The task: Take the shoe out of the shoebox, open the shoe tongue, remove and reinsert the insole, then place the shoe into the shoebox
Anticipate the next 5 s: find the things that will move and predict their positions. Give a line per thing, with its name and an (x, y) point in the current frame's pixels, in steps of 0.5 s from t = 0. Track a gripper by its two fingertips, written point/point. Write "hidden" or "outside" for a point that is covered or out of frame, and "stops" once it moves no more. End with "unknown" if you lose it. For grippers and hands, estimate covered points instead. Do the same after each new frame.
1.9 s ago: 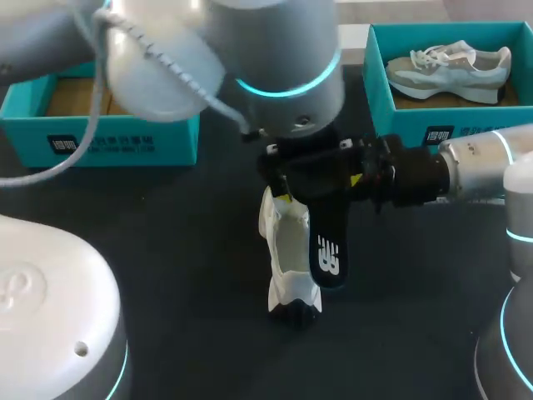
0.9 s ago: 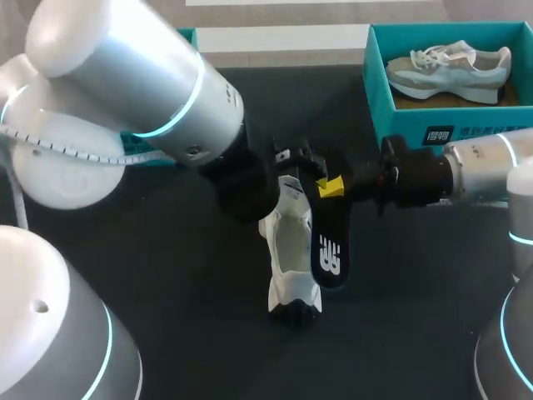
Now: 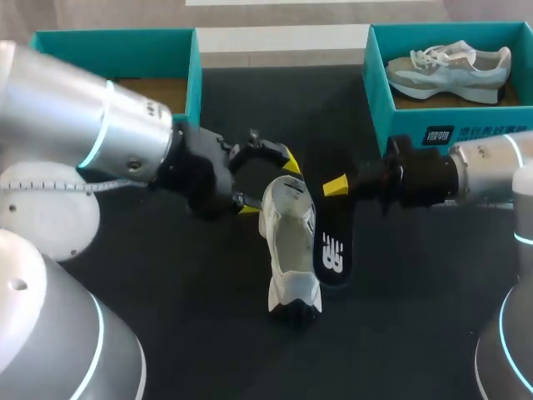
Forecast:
black insole: (331, 212) (331, 211) (327, 212) (315, 222) (308, 229) (306, 233) (303, 233) (301, 233) (287, 237) (281, 239) (275, 242)
robot's left gripper: (295, 173)/(262, 207) (285, 172)/(265, 209) (281, 179)/(269, 214) (288, 175)/(282, 208) (301, 189)/(299, 205) (309, 196)/(308, 203) (314, 198)/(314, 201) (311, 199)/(311, 202) (299, 205)/(299, 208) (288, 208)/(288, 211) (288, 208)/(288, 211)
robot's right gripper: (324, 196)/(324, 198) (324, 195)/(324, 196) (320, 195)/(320, 197) (307, 207)/(307, 208) (301, 213)/(301, 214) (299, 216)/(299, 218) (295, 217)/(295, 219) (300, 210)/(302, 225) (337, 196)/(342, 220) (352, 192)/(363, 216) (351, 209)/(363, 215)

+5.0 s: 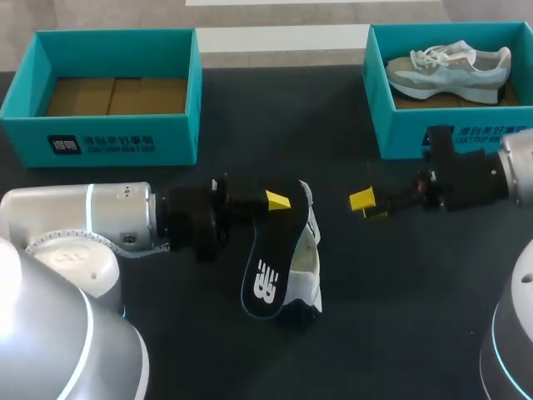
black insole: (275, 242) (270, 241) (259, 238) (253, 241) (248, 244) (242, 247) (242, 247) (247, 255) (255, 269) (274, 281) (284, 281)
robot's left gripper: (288, 208)/(288, 211) (288, 208)/(288, 211) (279, 213)/(279, 216) (267, 228)/(267, 231) (266, 228)/(266, 232) (266, 228)/(266, 232) (266, 228)/(266, 232) (266, 231)/(266, 234) (278, 250)/(278, 254) (294, 261)/(294, 264) (304, 261)/(305, 264)
robot's right gripper: (351, 209)/(363, 215) (355, 218)/(358, 199) (360, 213)/(359, 174) (357, 223)/(351, 173) (360, 238)/(358, 188) (350, 257)/(346, 210) (332, 260)/(327, 216) (327, 264)/(324, 221) stops

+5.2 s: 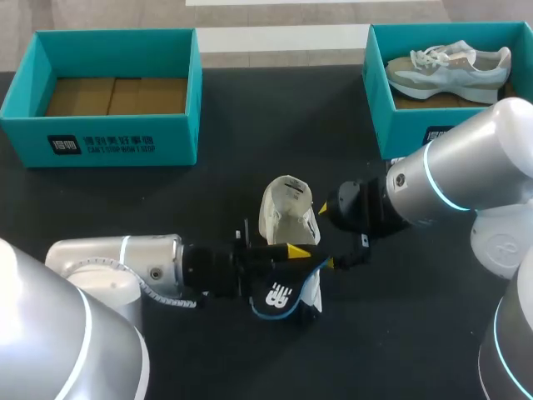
black insole: (288, 278) (289, 273) (286, 264) (287, 259) (288, 257) (288, 258) (289, 260) (289, 253) (290, 245) (292, 241) (290, 239)
robot's left gripper: (309, 260)/(309, 263) (308, 258)/(308, 261) (302, 258)/(302, 261) (300, 249)/(300, 252) (301, 237)/(301, 253) (301, 236)/(301, 253) (295, 247)/(295, 260) (292, 262)/(292, 265) (292, 253)/(292, 257) (296, 237)/(297, 254) (289, 255)/(289, 259)

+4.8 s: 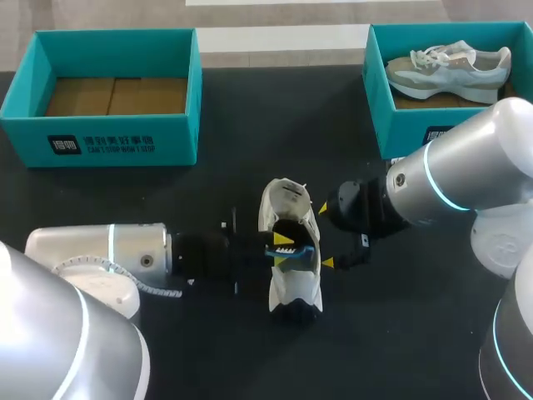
robot's left gripper: (292, 245)/(293, 254) (289, 259)/(289, 262) (294, 248)/(294, 254) (292, 235)/(293, 257) (287, 258)/(287, 262) (289, 256)/(289, 259) (292, 242)/(292, 259) (289, 263)/(289, 266) (293, 255)/(292, 259) (291, 232)/(288, 271) (290, 214)/(280, 263)

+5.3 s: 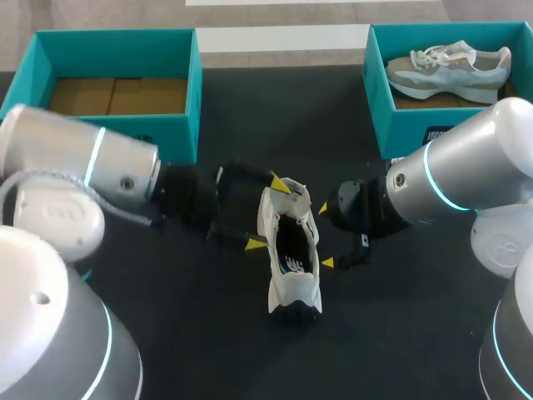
robot's left gripper: (287, 197)/(269, 243) (293, 181)/(260, 220) (298, 185)/(253, 211) (300, 190)/(251, 205) (296, 190)/(251, 199) (283, 212)/(273, 212) (289, 246)/(288, 246) (289, 262)/(288, 262) (295, 273)/(294, 273) (290, 271)/(289, 271) (291, 285)/(290, 285)
robot's right gripper: (326, 264)/(323, 220) (326, 264)/(323, 220) (352, 253)/(347, 211) (398, 232)/(390, 190) (427, 209)/(416, 167) stops

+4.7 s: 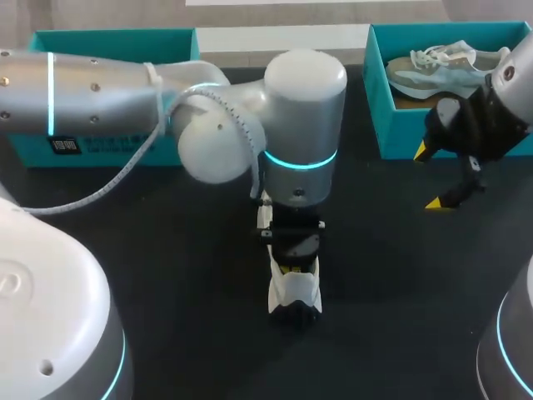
robot's left gripper: (290, 275)/(289, 275) (292, 287)/(292, 287) (295, 268)/(294, 268) (292, 263)/(291, 263) (292, 242)/(284, 243) (308, 239)/(268, 242) (309, 237)/(264, 240) (313, 216)/(267, 219) (300, 190)/(263, 193) (296, 203)/(277, 204) (297, 220)/(280, 222)

